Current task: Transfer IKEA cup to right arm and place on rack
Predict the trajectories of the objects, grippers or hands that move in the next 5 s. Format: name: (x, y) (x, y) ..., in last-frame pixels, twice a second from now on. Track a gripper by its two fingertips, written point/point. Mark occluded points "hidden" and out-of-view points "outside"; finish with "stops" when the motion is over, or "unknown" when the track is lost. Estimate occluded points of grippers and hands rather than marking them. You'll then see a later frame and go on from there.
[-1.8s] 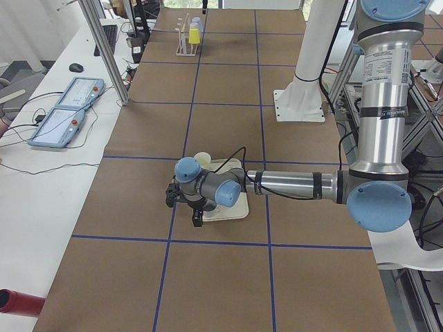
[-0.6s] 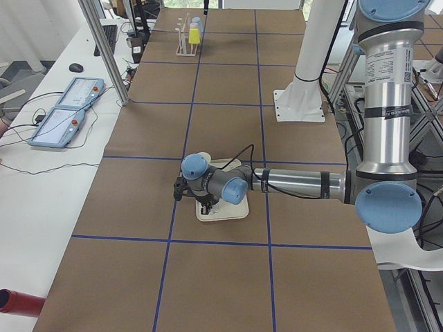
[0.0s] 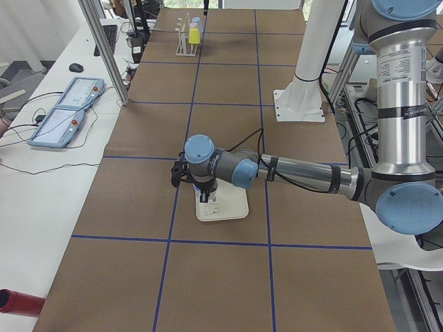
grey cup: (209, 188) hidden hidden hidden hidden hidden (226, 38) (227, 36) (228, 36) (231, 35) (235, 34)
robot's left gripper: (207, 195)/(207, 195) (209, 167)/(209, 167) (209, 123)/(209, 122) (219, 96)/(219, 96) (225, 73)/(225, 73) (227, 58)/(227, 58) (231, 52)/(230, 51) (230, 45)/(230, 45) (233, 45)/(233, 45) (235, 44)/(235, 44) (240, 43)/(239, 43)
robot's right gripper: (206, 16)/(206, 11) (204, 20)/(206, 15) (209, 23)/(211, 23) (218, 21)/(220, 26) (219, 20)/(221, 26) (220, 17)/(221, 25) (223, 12)/(224, 23) (231, 12)/(232, 27) (236, 14)/(237, 32) (234, 16)/(236, 34) (235, 18)/(237, 37)

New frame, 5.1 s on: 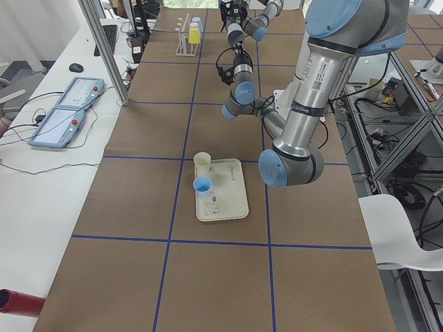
grey cup: (235, 34) (236, 34) (237, 33) (237, 33) (237, 33) (237, 33) (237, 33) (237, 33) (237, 33) (228, 35) (211, 37)
robot's left gripper: (240, 43)/(240, 43) (241, 41)/(241, 41) (242, 41)/(242, 41) (241, 41)/(241, 41) (241, 41)/(241, 40) (241, 41)/(241, 40) (242, 41)/(241, 41) (242, 41)/(242, 41) (242, 42)/(242, 40) (244, 47)/(238, 35) (232, 62)/(225, 46)
robot's right gripper: (235, 19)/(237, 37) (236, 20)/(238, 38) (237, 20)/(239, 39) (237, 22)/(239, 38) (237, 21)/(239, 39) (236, 21)/(238, 39) (235, 21)/(237, 39) (236, 23)/(237, 39) (236, 25)/(237, 38) (234, 24)/(236, 38) (215, 30)/(218, 41)

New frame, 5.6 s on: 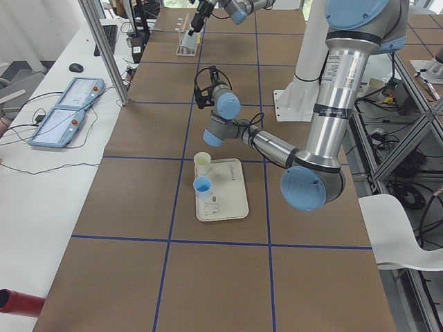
grey cup: (190, 40) (183, 32) (176, 26) (169, 21) (168, 20) (171, 22) (172, 24) (174, 25) (176, 29) (177, 35) (177, 35)
robot's left gripper: (216, 90)/(212, 71) (197, 107)/(196, 86) (180, 117)/(181, 96) (173, 127)/(176, 105) (176, 129)/(179, 107) (176, 128)/(180, 107) (176, 128)/(180, 106) (177, 127)/(180, 105) (177, 126)/(180, 105) (176, 128)/(180, 106) (174, 145)/(180, 124)
robot's right gripper: (191, 37)/(193, 39) (184, 31)/(186, 29) (176, 22)/(178, 18) (166, 17)/(169, 13) (168, 19)/(170, 15) (170, 21)/(172, 17) (172, 22)/(175, 18) (174, 24)/(176, 20) (176, 28)/(178, 24) (175, 28)/(178, 23) (175, 25)/(177, 20)

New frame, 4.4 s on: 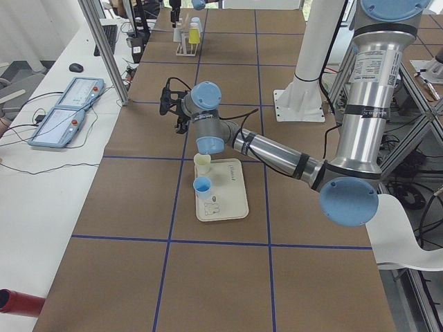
blue cup: (202, 187) (202, 187) (202, 187) (202, 187) (202, 187) (202, 187) (202, 187) (202, 187) (200, 182) (198, 171) (199, 143)
robot's left gripper: (177, 127)/(180, 105) (174, 137)/(179, 116) (181, 172)/(186, 151) (194, 193)/(196, 171) (201, 194)/(203, 175) (200, 197)/(202, 178) (203, 202)/(204, 185) (203, 199)/(204, 191) (201, 192)/(201, 192) (197, 182)/(197, 181) (198, 163)/(198, 162)
robot's right gripper: (175, 29)/(178, 23) (174, 26)/(176, 21) (181, 22)/(183, 17) (197, 20)/(197, 15) (204, 22)/(204, 17) (209, 22)/(208, 17) stops

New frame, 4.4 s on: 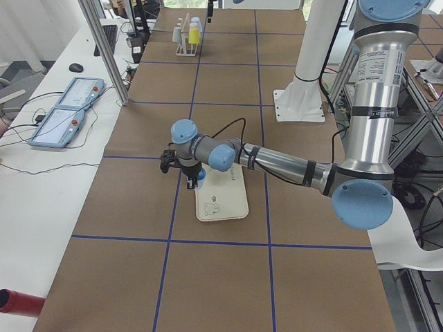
blue cup: (198, 178) (199, 150) (199, 123) (200, 95) (202, 80) (204, 66) (207, 53) (213, 42) (220, 33) (227, 26) (233, 23)
robot's left gripper: (196, 187)/(196, 186) (199, 168)/(199, 168) (195, 138)/(195, 137) (201, 102)/(201, 102) (208, 80)/(208, 80) (212, 65)/(212, 64) (210, 59)/(210, 58) (215, 51)/(215, 50) (224, 37)/(224, 36) (230, 34)/(230, 33) (238, 29)/(238, 29)
robot's right gripper: (210, 24)/(210, 19) (211, 24)/(210, 19) (211, 23)/(211, 19) (209, 26)/(211, 23) (210, 27)/(213, 27) (213, 25)/(216, 29) (216, 21)/(219, 28) (216, 18)/(219, 27) (218, 11)/(221, 24) (222, 6)/(225, 23) (226, 7)/(229, 24)

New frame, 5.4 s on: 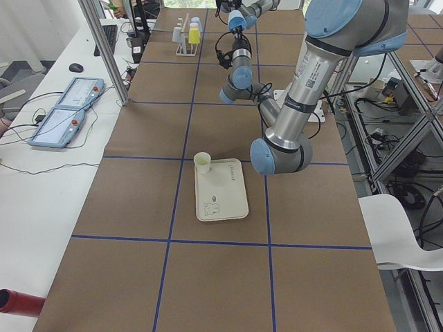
blue cup: (237, 21) (237, 20) (237, 19) (238, 20) (239, 20) (239, 20) (238, 21) (237, 21) (234, 21) (227, 21) (213, 26)
robot's left gripper: (240, 28)/(240, 27) (239, 26)/(239, 26) (240, 26)/(240, 25) (241, 26)/(241, 26) (242, 26)/(242, 26) (243, 28)/(242, 26) (245, 33)/(239, 21) (243, 35)/(235, 20) (231, 45)/(224, 30) (222, 54)/(215, 38) (210, 75)/(207, 57)
robot's right gripper: (230, 8)/(232, 25) (232, 8)/(234, 27) (233, 9)/(235, 27) (233, 10)/(236, 28) (234, 11)/(236, 27) (235, 13)/(236, 27) (235, 14)/(237, 27) (234, 13)/(236, 26) (231, 13)/(233, 26) (226, 12)/(228, 25) (212, 18)/(214, 29)

